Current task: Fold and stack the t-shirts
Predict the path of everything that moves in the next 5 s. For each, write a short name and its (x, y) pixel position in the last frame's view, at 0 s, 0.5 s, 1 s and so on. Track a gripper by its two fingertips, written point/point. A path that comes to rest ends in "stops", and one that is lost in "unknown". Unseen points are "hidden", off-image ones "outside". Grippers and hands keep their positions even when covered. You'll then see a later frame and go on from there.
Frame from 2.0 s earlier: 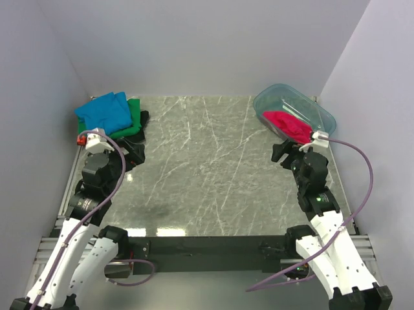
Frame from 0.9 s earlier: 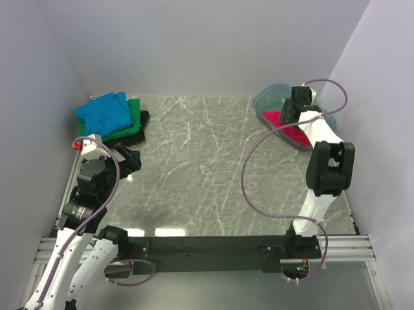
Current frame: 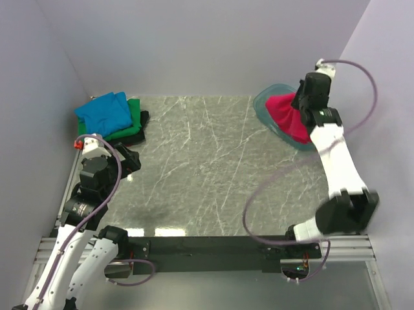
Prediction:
red t-shirt: (290, 116) (233, 136) (208, 178) (208, 179) (208, 179) (207, 179) (207, 176) (206, 174) (205, 174) (189, 167) (206, 175)
robot's left gripper: (115, 162)/(137, 153) (115, 162)/(136, 153) (133, 160)/(151, 154) (203, 177)/(223, 185) (228, 188)/(244, 200) (231, 198)/(237, 202) (215, 170)/(215, 170) (185, 163)/(185, 163) (172, 159)/(172, 159) (130, 138)/(136, 136) (136, 160)/(156, 153)
robot's right gripper: (299, 98)/(299, 98) (252, 100)/(263, 99) (231, 162)/(245, 161) (266, 152)/(282, 158) (275, 153)/(291, 160) (277, 153)/(292, 161) (260, 159)/(274, 164) (234, 182)/(248, 183) (237, 186)/(237, 186) (272, 147)/(272, 147) (265, 162)/(277, 165)

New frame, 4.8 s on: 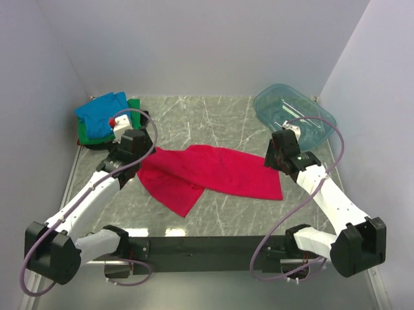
red t-shirt: (206, 175) (206, 175) (206, 175) (206, 175) (205, 175) (200, 174) (199, 173) (191, 170) (187, 167) stops
robot's left gripper: (125, 152)/(147, 144) (144, 172)/(160, 167) (143, 177)/(154, 173) (149, 176)/(154, 174) (150, 169)/(150, 169) (144, 139)/(144, 139) (138, 134)/(138, 134) (134, 131)/(134, 131) (128, 119)/(128, 119) (132, 124)/(132, 124) (132, 124)/(132, 124)
robot's right gripper: (268, 161)/(280, 164) (260, 162)/(272, 164) (258, 164)/(270, 166) (258, 164)/(270, 165) (256, 166)/(268, 167) (239, 187)/(250, 186) (239, 193)/(251, 193) (245, 191)/(245, 191) (252, 149)/(255, 149) (247, 160)/(255, 160) (258, 159)/(265, 160)

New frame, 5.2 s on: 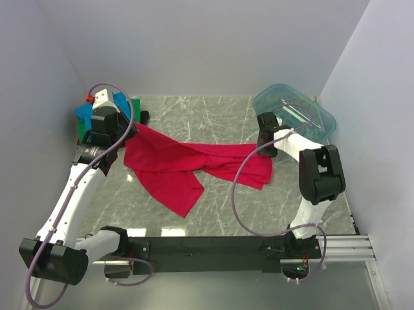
red t-shirt: (189, 165) (189, 165) (189, 165) (189, 165) (189, 165) (193, 162) (196, 147) (205, 175) (209, 173) (198, 97) (196, 104)
robot's left gripper: (133, 124)/(133, 124) (134, 124)/(134, 124) (134, 124)/(134, 124) (134, 124)/(134, 124) (134, 124)/(134, 124) (130, 122)/(130, 122) (104, 102)/(104, 102) (75, 111)/(75, 111) (142, 88)/(142, 88) (124, 27)/(124, 27) (141, 130)/(141, 130)
robot's right gripper: (261, 155)/(269, 156) (265, 154)/(272, 156) (267, 151)/(274, 153) (263, 155)/(270, 157) (267, 156)/(267, 156) (277, 135)/(277, 135) (307, 108)/(307, 108) (335, 118)/(335, 118) (276, 102)/(276, 102) (284, 58)/(284, 58) (268, 132)/(268, 132)

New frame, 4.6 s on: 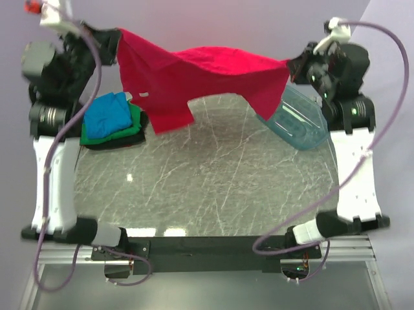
red t-shirt: (195, 79) (197, 110) (199, 139) (199, 147) (200, 151) (201, 151) (200, 152) (197, 157) (195, 162) stops
robot's left gripper: (119, 30)/(119, 30) (146, 152)/(146, 152) (147, 168)/(147, 168) (137, 187)/(145, 183) (138, 180)/(151, 172) (160, 172)/(175, 167) (170, 174)/(186, 172) (170, 187)/(186, 185) (161, 194)/(178, 190) (197, 175)/(214, 175) (232, 171)/(249, 174)
robot's right gripper: (288, 62)/(288, 62) (263, 151)/(263, 151) (267, 169)/(267, 169) (272, 172)/(275, 173) (255, 169)/(269, 171) (235, 166)/(247, 167) (225, 169)/(237, 169) (213, 178)/(224, 177) (215, 184)/(227, 183) (251, 142)/(264, 145) (256, 137)/(268, 140)

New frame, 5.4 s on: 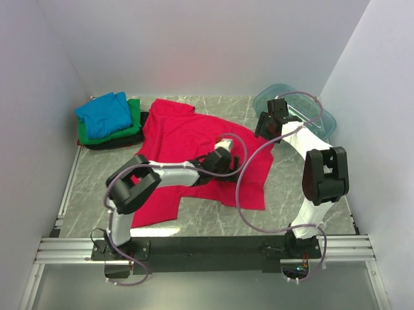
red t-shirt: (193, 162) (193, 163) (196, 165) (199, 167) (199, 167) (199, 167) (199, 167) (199, 167) (199, 167) (200, 167) (202, 163)
robot's left gripper: (222, 174)/(238, 176) (213, 177)/(230, 179) (225, 182)/(241, 185) (242, 179)/(257, 183) (179, 171)/(200, 167) (138, 206)/(154, 190) (130, 221)/(141, 206) (137, 222)/(145, 211) (138, 224)/(143, 217) (143, 213)/(143, 213) (142, 183)/(142, 183)
robot's right gripper: (257, 136)/(269, 140) (254, 146)/(265, 149) (252, 143)/(261, 145) (250, 136)/(260, 137) (256, 117)/(268, 119) (257, 141)/(270, 144) (256, 140)/(268, 143) (258, 140)/(270, 143) (260, 139)/(272, 142) (261, 139)/(273, 142) (244, 155)/(257, 157)

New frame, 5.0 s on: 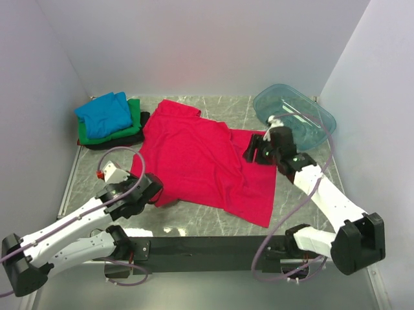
red t-shirt: (202, 163) (206, 162) (208, 161) (209, 161) (209, 161) (209, 162) (210, 163) (210, 164) (210, 159) (211, 154) (211, 153)
robot's left gripper: (142, 183)/(142, 183) (141, 173)/(141, 173) (149, 167)/(149, 167) (154, 167)/(154, 167) (156, 166)/(156, 166) (155, 166)/(155, 166) (151, 168)/(151, 168) (148, 165)/(148, 165) (158, 141)/(158, 141) (166, 130)/(166, 130) (165, 122)/(165, 122)
robot's right gripper: (244, 155)/(257, 157) (245, 197)/(259, 199) (256, 216)/(271, 219) (254, 220)/(268, 225) (257, 222)/(269, 228) (262, 224)/(262, 224) (265, 228)/(265, 228) (261, 223)/(261, 223) (256, 200)/(256, 200) (266, 189)/(266, 189) (270, 187)/(270, 187)

